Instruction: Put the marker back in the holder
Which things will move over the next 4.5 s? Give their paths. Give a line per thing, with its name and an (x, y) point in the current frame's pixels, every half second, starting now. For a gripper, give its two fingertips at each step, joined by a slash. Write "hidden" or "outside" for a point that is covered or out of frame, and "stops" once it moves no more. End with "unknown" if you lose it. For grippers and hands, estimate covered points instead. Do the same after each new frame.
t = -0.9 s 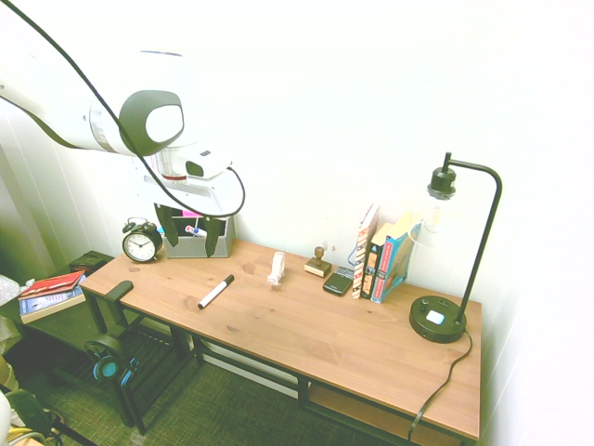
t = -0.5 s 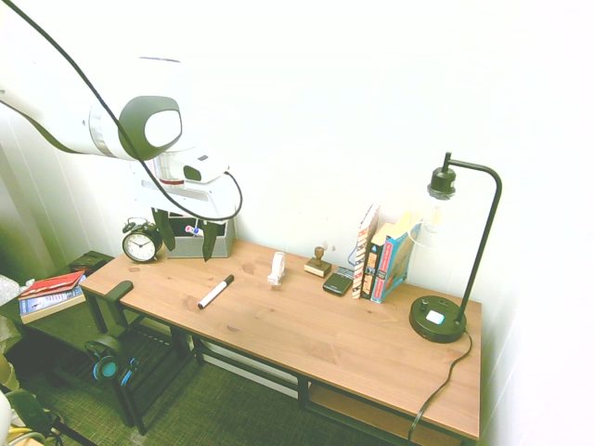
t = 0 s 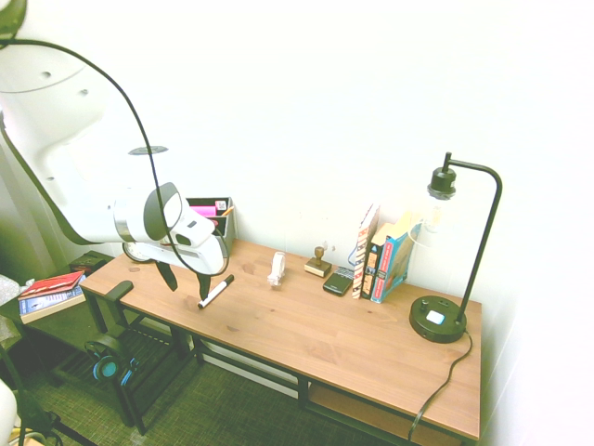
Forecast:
white marker with black cap: (216, 292) (216, 292) (210, 290) (209, 289) (187, 272) (160, 247) (154, 231) (155, 222) (169, 228) (176, 231)
gripper: (203, 295)/(175, 286) (211, 292)/(186, 282) (213, 286)/(196, 280) (212, 293)/(204, 289) (202, 290)/(200, 288) (128, 215)/(126, 213) (142, 215)/(141, 213) (154, 225)/(153, 223) (161, 224)/(160, 220) (171, 229)/(167, 221)

